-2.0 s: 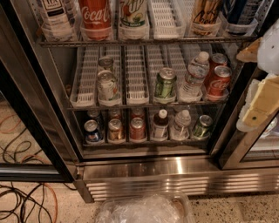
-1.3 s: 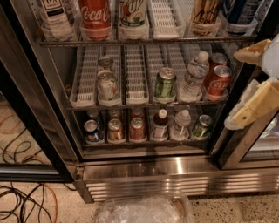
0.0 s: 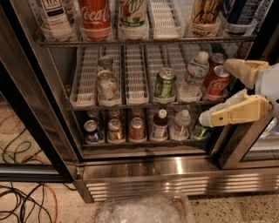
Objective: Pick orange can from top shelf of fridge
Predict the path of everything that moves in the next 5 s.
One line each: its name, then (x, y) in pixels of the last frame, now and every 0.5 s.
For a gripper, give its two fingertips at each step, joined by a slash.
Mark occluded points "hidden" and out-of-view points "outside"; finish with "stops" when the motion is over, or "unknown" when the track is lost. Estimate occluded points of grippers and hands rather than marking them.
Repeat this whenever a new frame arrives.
robot gripper: (201, 119)/(225, 63) (200, 115)/(227, 59) (195, 113)/(226, 58) (186, 110)/(225, 57) (175, 107)/(223, 56) (166, 102)/(221, 54) (166, 100)/(226, 55) (171, 97)/(232, 53) (183, 93)/(242, 47) (195, 89)/(253, 42) (197, 84)/(254, 36)

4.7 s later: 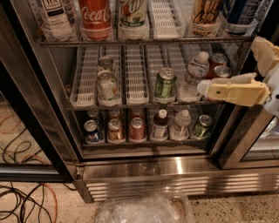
robot gripper: (199, 88)/(256, 40) (196, 82)/(253, 34) (192, 73)/(251, 25) (189, 63)/(249, 16) (185, 60)/(246, 15) (181, 56)/(242, 15) (176, 52)/(234, 13) (173, 51)/(232, 10) (178, 42)/(220, 13) (184, 34)/(208, 16) (181, 35)/(211, 15)

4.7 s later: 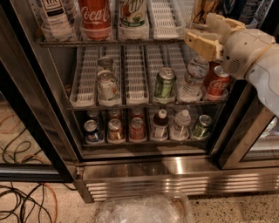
robot gripper: (184, 34)/(209, 16) (182, 36)/(214, 15) (187, 35)/(220, 15) (191, 32)/(224, 14) (191, 28)/(222, 11) (191, 24)/(221, 8) (193, 20)/(220, 6) (194, 16)/(221, 2) (192, 14)/(219, 0) (187, 12)/(217, 0) (182, 11)/(215, 0)

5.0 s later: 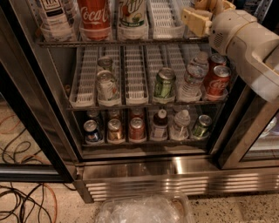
orange can: (207, 10) (208, 9) (208, 9) (207, 9) (206, 9) (205, 9) (204, 9) (204, 7) (204, 3) (203, 0) (197, 0)
robot gripper: (182, 11)/(215, 0) (183, 9)/(214, 0) (184, 7)/(214, 0) (185, 7)/(213, 0) (186, 7)/(213, 0) (186, 8)/(214, 0) (187, 8)/(216, 0) (188, 7)/(217, 0) (187, 4)/(218, 0) (186, 0)/(218, 0) (181, 1)/(212, 0)

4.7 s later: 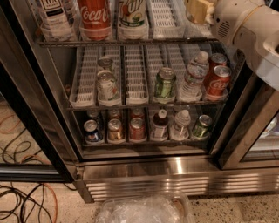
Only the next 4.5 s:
orange can: (201, 0) (195, 1) (193, 4) (194, 9) (201, 23) (203, 28) (207, 37) (207, 47) (188, 68) (164, 95)
robot gripper: (185, 0)/(216, 0) (179, 1)/(210, 0) (177, 6)/(209, 0) (178, 12)/(210, 0) (182, 30)/(214, 11) (183, 36)/(217, 16) (187, 47)/(221, 26) (187, 59)/(221, 35) (169, 80)/(201, 54) (146, 109)/(176, 80)

